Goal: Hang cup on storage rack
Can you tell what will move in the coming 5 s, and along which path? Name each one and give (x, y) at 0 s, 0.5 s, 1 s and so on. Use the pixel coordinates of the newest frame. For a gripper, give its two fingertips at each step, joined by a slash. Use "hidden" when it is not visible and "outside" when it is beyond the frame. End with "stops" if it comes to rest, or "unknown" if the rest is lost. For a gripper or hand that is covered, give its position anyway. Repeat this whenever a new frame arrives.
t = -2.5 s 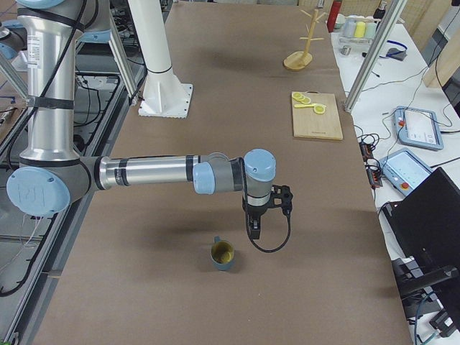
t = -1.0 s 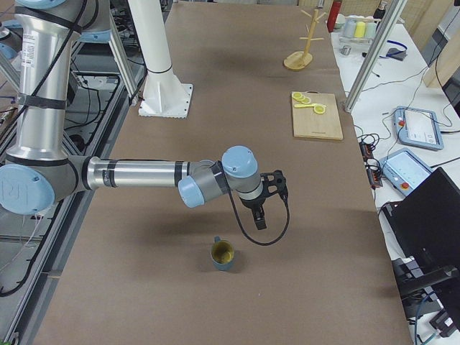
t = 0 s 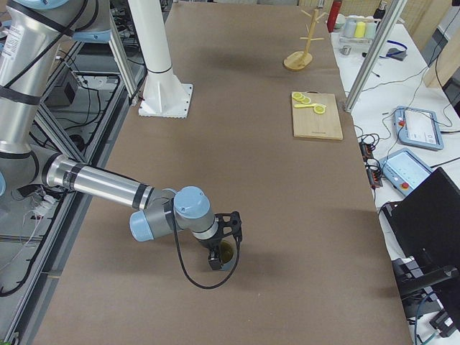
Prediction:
blue-grey mug with yellow inside: (222, 255) (222, 255) (222, 255) (222, 255) (222, 255) (223, 256) (224, 257) (228, 255) (240, 241) (255, 212) (264, 181)
robot's right gripper: (219, 240)/(221, 265) (217, 251)/(219, 274) (225, 261)/(226, 276) (228, 263)/(229, 272) (228, 264)/(229, 271) (228, 264)/(229, 270) (228, 262)/(229, 268) (229, 262)/(229, 265) (240, 246)/(240, 247) (257, 222)/(257, 223) (271, 182)/(271, 183)

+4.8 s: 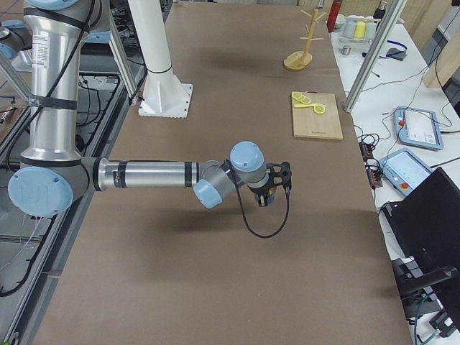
blue-grey mug with yellow inside: (264, 193) (264, 164) (264, 135) (259, 111) (244, 102) (244, 96) stops
robot's left gripper: outside outside outside outside outside outside outside outside outside (273, 5)/(268, 9) (274, 26)/(266, 28)
robot's right gripper: (266, 199)/(266, 200) (275, 167)/(275, 167) (277, 129)/(277, 129) (261, 111)/(262, 112) (246, 99)/(247, 99) (246, 92)/(246, 93) (247, 90)/(247, 91) (245, 88)/(249, 95) (257, 86)/(262, 98) (282, 106)/(285, 120) (296, 142)/(303, 159)

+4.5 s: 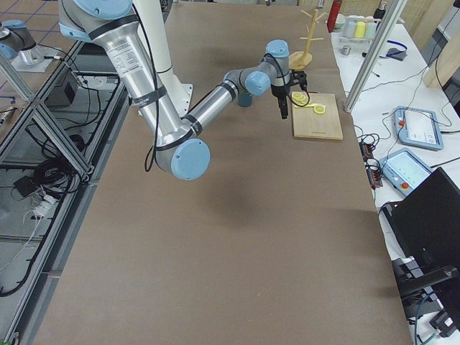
robot's left gripper: (273, 5)/(268, 9) (275, 26)/(266, 28) (277, 46)/(266, 47) (277, 58)/(268, 61) (267, 68)/(259, 72) (252, 73)/(243, 79) (248, 78)/(240, 85) (249, 82)/(242, 88) (250, 84)/(244, 89) (252, 85)/(247, 89) (253, 87)/(249, 92)
robot's right gripper: (282, 106)/(285, 120) (296, 143)/(303, 159) (287, 190)/(296, 211) (265, 224)/(270, 248) (262, 229)/(266, 255) (264, 227)/(268, 253) stops

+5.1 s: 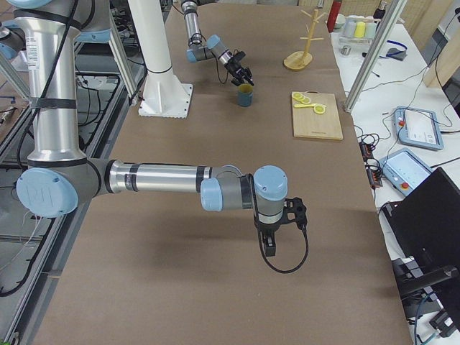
blue-grey mug with yellow inside: (245, 95) (245, 94) (248, 90) (256, 80) (265, 70) (284, 50) (298, 40) (309, 32) (321, 24) stops
robot's left gripper: (253, 87)/(249, 92) (252, 89)/(250, 91) (254, 88)/(253, 89) (260, 84)/(260, 84) (265, 76)/(265, 76) (279, 62)/(280, 61) (298, 48)/(298, 47) (312, 41)/(312, 40) (317, 37)/(317, 36) (315, 38)/(315, 37) (313, 37)/(314, 36)

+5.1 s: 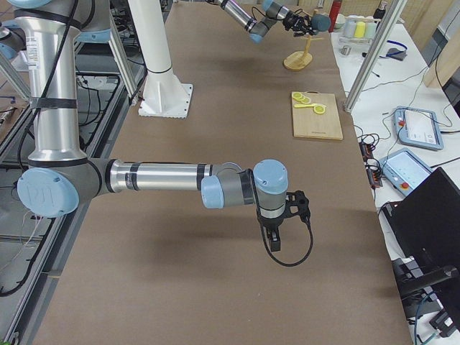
robot's left gripper: (313, 37)/(313, 36) (310, 37)/(310, 36) (308, 40)/(310, 37) (303, 44)/(311, 32) (297, 41)/(306, 27) (290, 34)/(299, 18) (278, 36)/(281, 22) (278, 37)/(271, 34) (282, 28)/(273, 35) (288, 10)/(279, 22) outside/(279, 11)

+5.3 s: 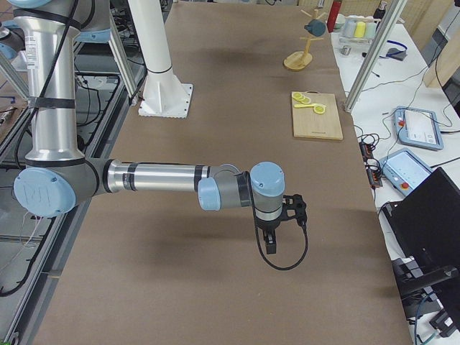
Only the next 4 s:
robot's left gripper: outside/(280, 3) outside/(268, 4) outside/(264, 5) outside/(260, 4) outside/(257, 4) stops
robot's right gripper: (266, 224)/(270, 250) (267, 224)/(271, 249) (267, 224)/(271, 250) (267, 226)/(272, 251) (264, 231)/(268, 257) (258, 238)/(260, 263) (247, 245)/(248, 271) stops

